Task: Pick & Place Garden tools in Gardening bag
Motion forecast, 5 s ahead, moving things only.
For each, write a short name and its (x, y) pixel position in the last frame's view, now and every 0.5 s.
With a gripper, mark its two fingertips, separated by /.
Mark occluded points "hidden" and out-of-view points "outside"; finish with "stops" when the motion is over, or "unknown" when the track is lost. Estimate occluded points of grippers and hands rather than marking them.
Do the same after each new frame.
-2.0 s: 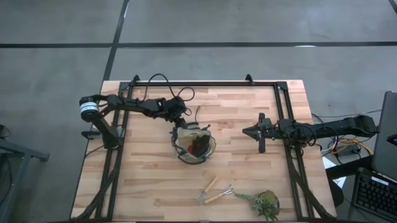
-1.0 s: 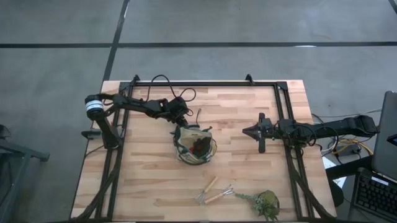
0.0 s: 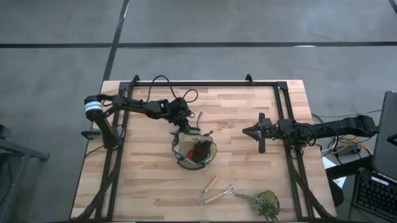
dark pruning shears: (192, 131) (192, 131) (192, 131) (192, 131) (192, 131) (192, 131) (192, 130) (192, 130) (192, 129) (192, 128) (193, 121)

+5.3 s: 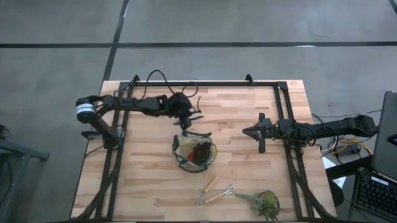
dark pruning shears: (194, 116) (197, 102) (200, 95) (204, 96) (209, 100) (212, 103) (217, 110) (222, 119) (225, 127) (228, 132) (230, 133)
robot's left gripper: (190, 112)/(191, 114) (191, 99)/(192, 101) (195, 92)/(196, 94) (198, 92)/(199, 94) (204, 96)/(205, 98) (208, 98)/(209, 101) (215, 105)/(215, 107) (220, 115)/(221, 117) (225, 122)/(226, 125) (228, 126)/(228, 129) (230, 128)/(230, 131)
robot's right gripper: (242, 132)/(242, 131) (242, 132)/(242, 131) (242, 132)/(242, 131) (242, 132)/(242, 131) (242, 131)/(242, 130) (242, 131)/(242, 130) (242, 131)/(242, 130) (242, 132)/(242, 131) (243, 133)/(243, 132) (244, 137)/(244, 134) (248, 138)/(246, 130)

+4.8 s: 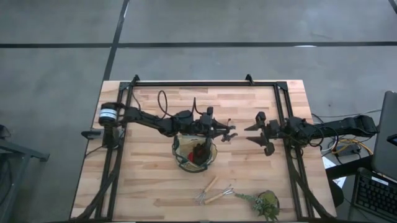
dark pruning shears: (230, 133) (231, 133) (233, 133) (234, 134) (235, 136) (235, 137) (235, 138) (230, 139) (224, 141) (218, 143) (217, 146)
robot's left gripper: (229, 128)/(229, 131) (231, 127)/(231, 130) (235, 127)/(235, 129) (235, 128)/(235, 131) (235, 130)/(235, 133) (234, 131)/(234, 135) (223, 122)/(223, 128) (205, 129)/(205, 136) (197, 134)/(197, 141) stops
robot's right gripper: (246, 138)/(244, 130) (248, 138)/(246, 130) (246, 138)/(244, 130) (237, 143)/(235, 135) (231, 144)/(230, 140) (231, 144)/(231, 143) (230, 141)/(230, 139) (225, 140)/(225, 139) (214, 142)/(214, 141) (210, 147)/(210, 146) (210, 150)/(210, 149)

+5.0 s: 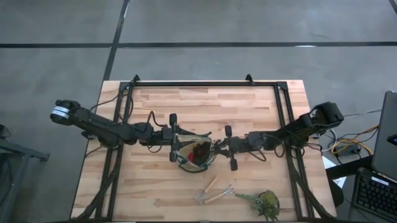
robot's left gripper: (195, 134)/(196, 141) (195, 134)/(196, 141) (195, 134)/(195, 141) (196, 136)/(196, 142) (202, 152)/(201, 159) (195, 181)/(194, 187) (193, 192)/(191, 198) (193, 196)/(190, 202) (190, 202)/(187, 209) (193, 195)/(191, 201) (195, 196)/(193, 201)
robot's right gripper: (210, 150)/(210, 149) (208, 153)/(207, 150) (209, 154)/(208, 147) (218, 155)/(216, 147) (221, 159)/(219, 152) (226, 163)/(224, 156) stops

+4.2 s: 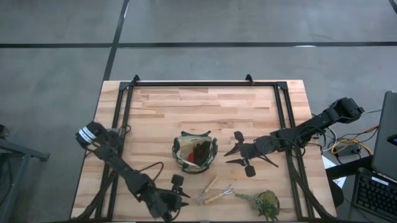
wooden-handled hand rake: (207, 189) (206, 187) (205, 186) (204, 185) stops
robot's left gripper: (191, 197)/(189, 204) (194, 196)/(193, 202) (194, 197)/(194, 200) (196, 197)/(196, 197) (198, 198)/(198, 198) (198, 198)/(198, 198) (192, 195)/(191, 197) (193, 194)/(192, 200) (195, 197)/(194, 203) stops
robot's right gripper: (226, 162)/(224, 157) (225, 162)/(224, 157) (225, 162)/(224, 157) (225, 161)/(224, 157) (225, 162)/(224, 157) (232, 174)/(230, 170) (228, 176)/(227, 173) stops

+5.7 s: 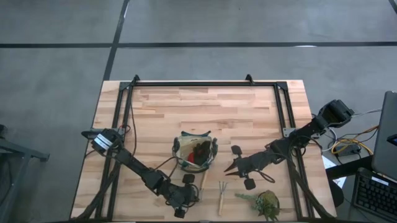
wooden-handled hand rake: (203, 185) (212, 183) (217, 180) (218, 178) (220, 179) (212, 183) (207, 185) (206, 179) (201, 172) (195, 168) (189, 164)
robot's left gripper: (199, 201)/(199, 201) (210, 196)/(210, 196) (214, 193)/(214, 193) (216, 189)/(216, 189) (216, 189)/(216, 189) (215, 187)/(215, 190) (206, 171)/(206, 178) (194, 175)/(194, 182) (191, 175)/(191, 182) stops
robot's right gripper: (225, 175)/(224, 173) (226, 183)/(224, 180) (225, 184)/(221, 176) (217, 188)/(214, 181) (216, 185)/(215, 182) (216, 187)/(215, 185) (211, 187)/(210, 185) (204, 180)/(203, 178) (193, 176)/(192, 173) (190, 169)/(190, 167) (190, 167)/(190, 167)

